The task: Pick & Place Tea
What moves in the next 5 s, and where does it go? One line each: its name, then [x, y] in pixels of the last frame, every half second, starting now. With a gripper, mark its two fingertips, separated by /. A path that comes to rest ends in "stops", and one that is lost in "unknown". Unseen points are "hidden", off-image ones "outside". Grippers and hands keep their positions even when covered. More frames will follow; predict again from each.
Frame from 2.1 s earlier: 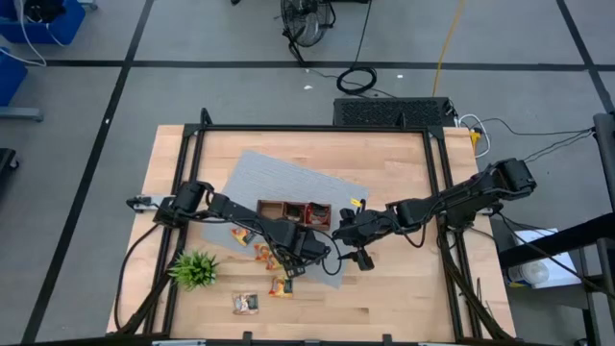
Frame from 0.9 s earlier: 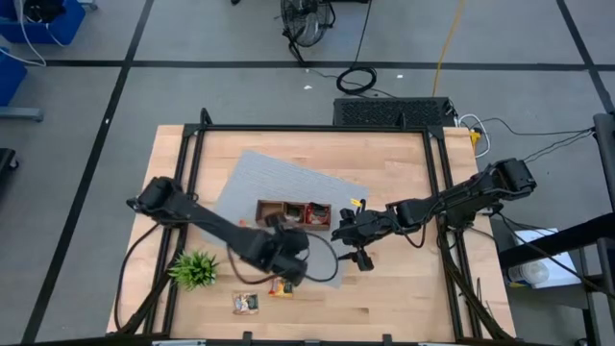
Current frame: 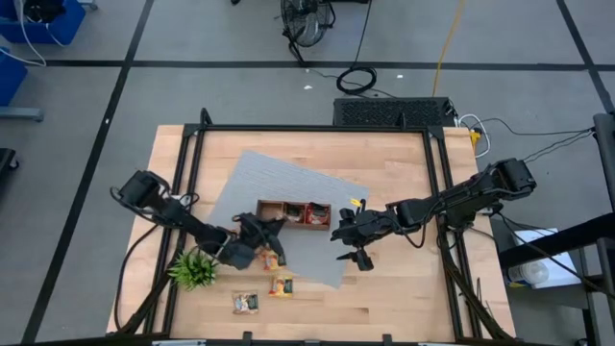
grey tea packet: [280, 217] [290, 213] [294, 211] [296, 209] stops
robot's left gripper: [284, 217]/[284, 218] [295, 216]/[296, 217] [298, 212]/[302, 215] [296, 208]/[302, 211] [300, 210]/[305, 213] [301, 210]/[309, 216] stops
robot's right gripper: [335, 259]/[330, 242] [334, 259]/[329, 241] [334, 259]/[329, 242] [337, 266]/[330, 249] [337, 270]/[330, 253] [337, 270]/[330, 253] [337, 270]/[330, 253] [337, 270]/[330, 253] [320, 234]/[321, 217] [311, 227]/[313, 211] [307, 227]/[309, 211]

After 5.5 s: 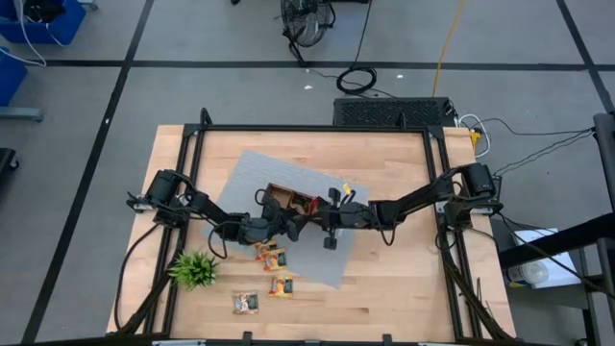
grey tea packet: [299, 209] [299, 210] [299, 211] [295, 209] [287, 207] [284, 207] [285, 207] [285, 207] hidden hidden hidden
robot's left gripper: [302, 209]/[311, 216] [306, 215]/[313, 224] [298, 209]/[307, 221] [292, 202]/[302, 215] [292, 202]/[302, 216] [292, 201]/[302, 216] [293, 203]/[303, 217] [292, 209]/[301, 224] [297, 201]/[305, 221] [304, 194]/[309, 214] [309, 201]/[311, 215]
robot's right gripper: [307, 219]/[308, 217] [308, 220]/[308, 220] [309, 219]/[309, 219] [306, 217]/[306, 217] [310, 203]/[310, 203] stops

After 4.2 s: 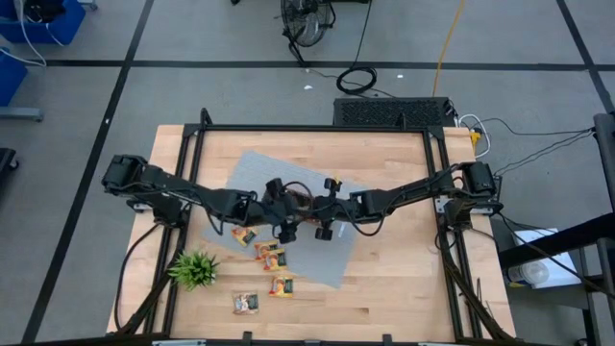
robot's left gripper: [300, 196]/[305, 216] [308, 195]/[311, 216] [309, 203]/[310, 207] [307, 200]/[309, 209] [306, 196]/[310, 211] [308, 204]/[308, 205] [308, 208]/[308, 208] [306, 196]/[306, 196] [293, 202]/[293, 202] [294, 201]/[294, 201] [303, 206]/[303, 206]
robot's right gripper: [310, 206]/[310, 206] [310, 207]/[310, 207] [310, 207]/[310, 207] [310, 208]/[310, 208] [310, 208]/[310, 208] [310, 208]/[310, 208] [310, 222]/[310, 222] [319, 226]/[319, 226] [324, 226]/[324, 226] stops

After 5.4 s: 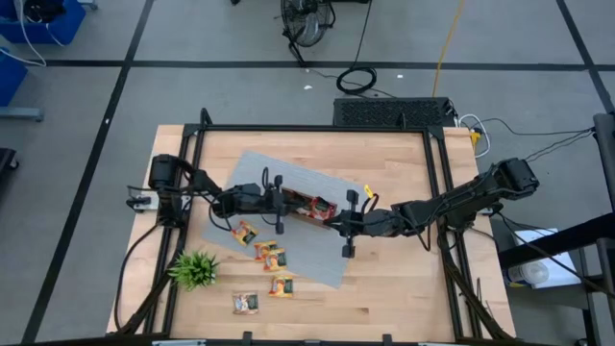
robot's left gripper: [305, 207]/[305, 207] [304, 200]/[304, 203] [302, 197]/[305, 212] [301, 215]/[301, 216] [301, 209]/[301, 209] [300, 214]/[300, 214] [287, 238]/[286, 245] [260, 302]/[260, 321] [225, 302]/[229, 320] [234, 295]/[235, 315] [235, 294]/[234, 313]

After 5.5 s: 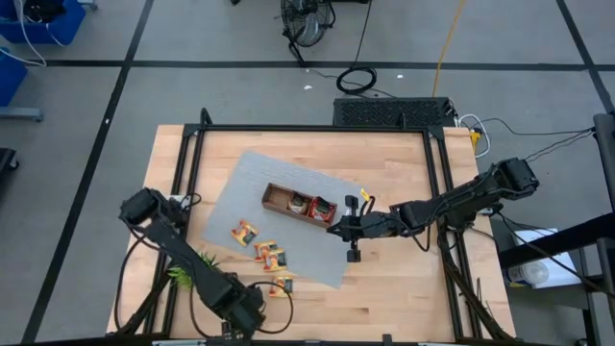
grey tea packet: hidden hidden hidden hidden hidden hidden [292, 205] [294, 207] [297, 209] [299, 210] [299, 217]
robot's left gripper: [233, 308]/[234, 325] [234, 312]/[237, 332] [237, 310]/[241, 331] [237, 292]/[241, 313] [243, 305]/[243, 307] [271, 235]/[272, 236] [293, 207]/[294, 207] [302, 202]/[303, 202] [303, 205]/[304, 206] [302, 207]/[305, 211] [300, 210]/[308, 225]
robot's right gripper: [326, 230]/[326, 230] [325, 230]/[325, 230] [326, 230]/[326, 230] [326, 230]/[326, 230] [327, 230]/[327, 230] [330, 230]/[330, 230] [332, 221]/[332, 221] [341, 213]/[341, 213] stops

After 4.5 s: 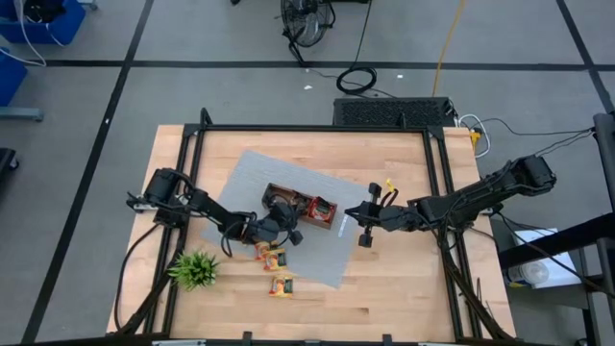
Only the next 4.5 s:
grey tea packet: [299, 210] [299, 217] [299, 224] [299, 231] [300, 231] hidden hidden hidden hidden hidden
robot's left gripper: [302, 207]/[305, 211] [300, 210]/[308, 225] [288, 200]/[298, 215] [294, 235]/[298, 251] [296, 235]/[300, 250] [293, 219]/[303, 234] [285, 226]/[291, 238] [275, 234]/[275, 234] [268, 210]/[268, 210] [277, 207]/[277, 207]

